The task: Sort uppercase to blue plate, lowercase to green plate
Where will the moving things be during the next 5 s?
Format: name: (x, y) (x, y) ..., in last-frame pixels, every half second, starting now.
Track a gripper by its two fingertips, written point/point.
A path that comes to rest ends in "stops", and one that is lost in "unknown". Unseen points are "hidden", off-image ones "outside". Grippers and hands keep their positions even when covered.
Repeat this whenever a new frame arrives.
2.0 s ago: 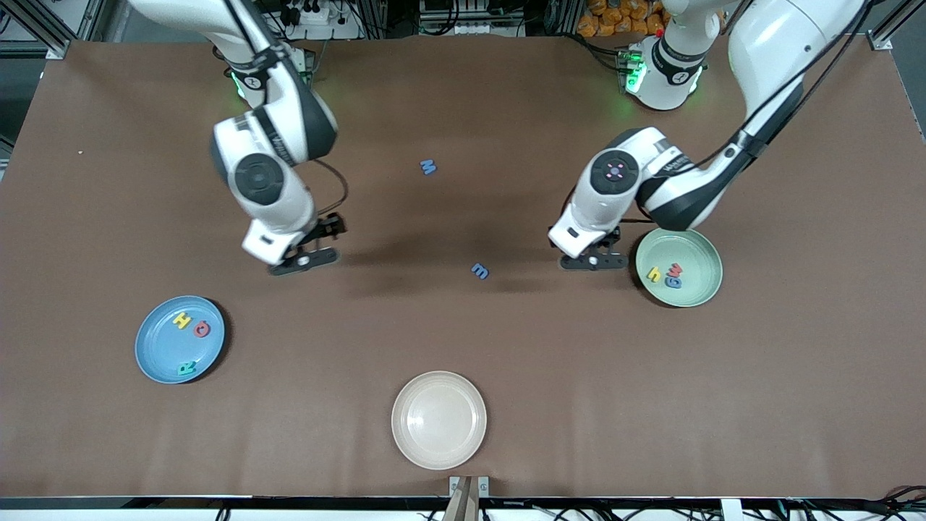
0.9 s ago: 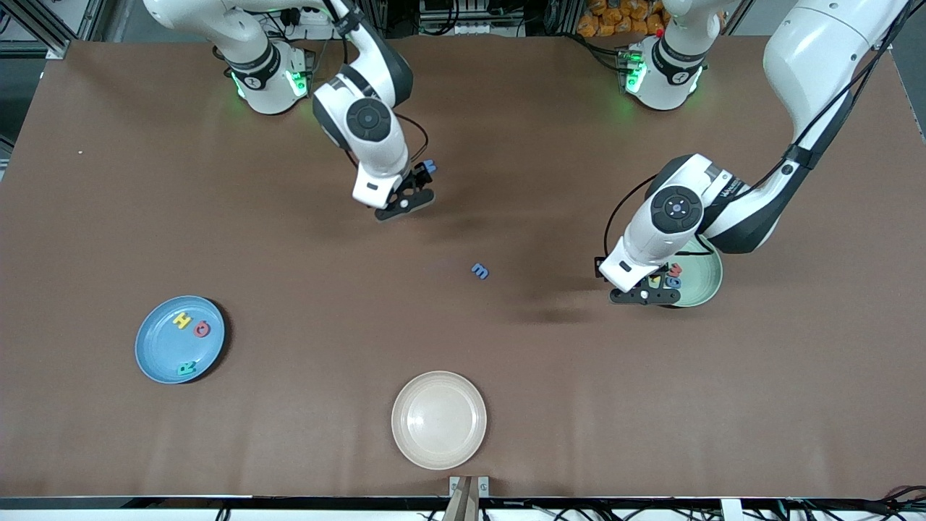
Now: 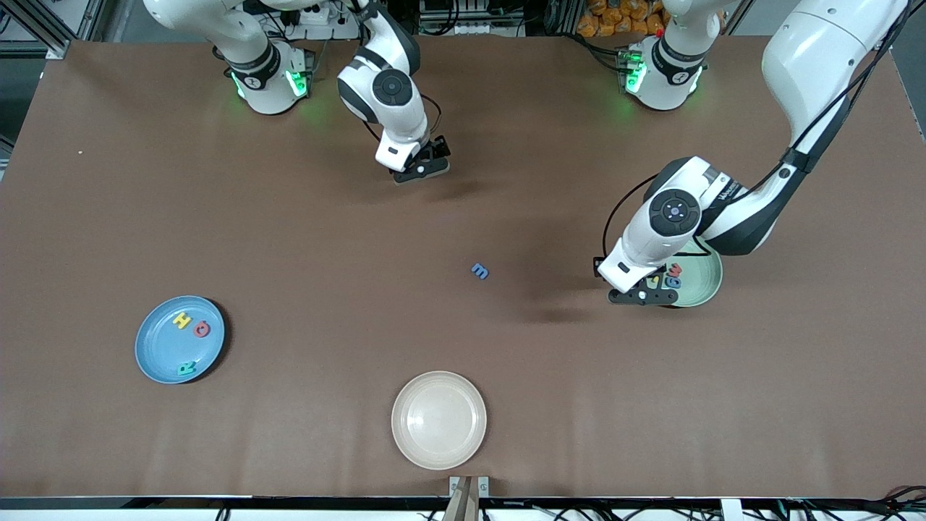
robot's left gripper: (606, 278)/(632, 278) (604, 278)/(630, 277) (591, 279)/(615, 272) (587, 280)/(610, 272) (564, 280)/(587, 270) (517, 273)/(538, 262) (489, 267)/(507, 255) (484, 275)/(501, 261) (478, 277)/(494, 264) (474, 282)/(490, 268) (471, 280)/(487, 266)
robot's right gripper: (406, 172)/(439, 162) (410, 171)/(442, 161) (418, 170)/(436, 164) (420, 175)/(432, 172) (371, 231)/(384, 229) (289, 279)/(303, 277) (191, 313)/(206, 308) (146, 333)/(173, 324) (136, 333)/(181, 317) (137, 300)/(181, 288) (120, 269)/(165, 261)

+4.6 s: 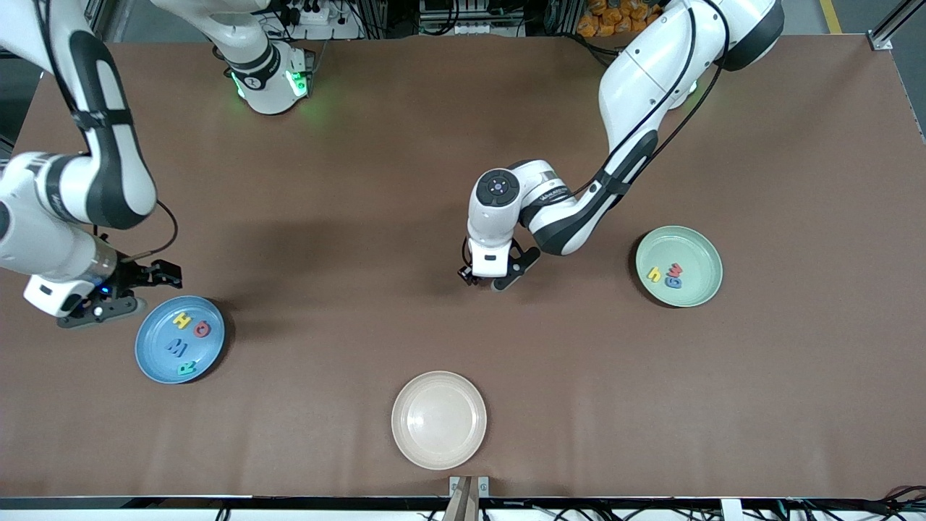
robot's left gripper: (473, 282)/(489, 268) (471, 280)/(486, 266) (472, 280)/(486, 267) (473, 277)/(485, 267) (475, 275)/(483, 268) (475, 275)/(483, 269) (494, 281)/(503, 275) (523, 285)/(533, 281) (576, 273)/(588, 270) (637, 264)/(649, 261) (674, 264)/(685, 263)
robot's right gripper: (135, 297)/(179, 285) (115, 263)/(161, 254) (100, 242)/(148, 235) (95, 234)/(145, 226) (68, 221)/(123, 212) (28, 208)/(92, 199) (33, 184)/(93, 172) (9, 182)/(74, 173) (4, 184)/(71, 178) (4, 182)/(70, 179) (12, 175)/(77, 174)

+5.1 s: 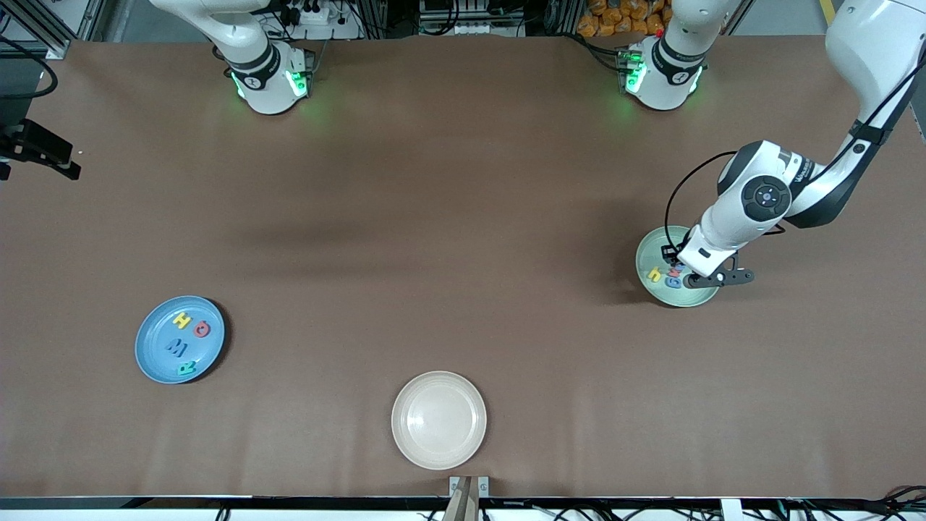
robot's left gripper: (674, 263)/(685, 262) (677, 264)/(696, 262) (683, 266)/(712, 262) (744, 267)/(792, 257) (768, 257)/(823, 248) (770, 252)/(830, 246) (758, 264)/(816, 260) (760, 244)/(821, 235) (783, 216)/(846, 206) (811, 202)/(877, 196) (816, 201)/(882, 194)

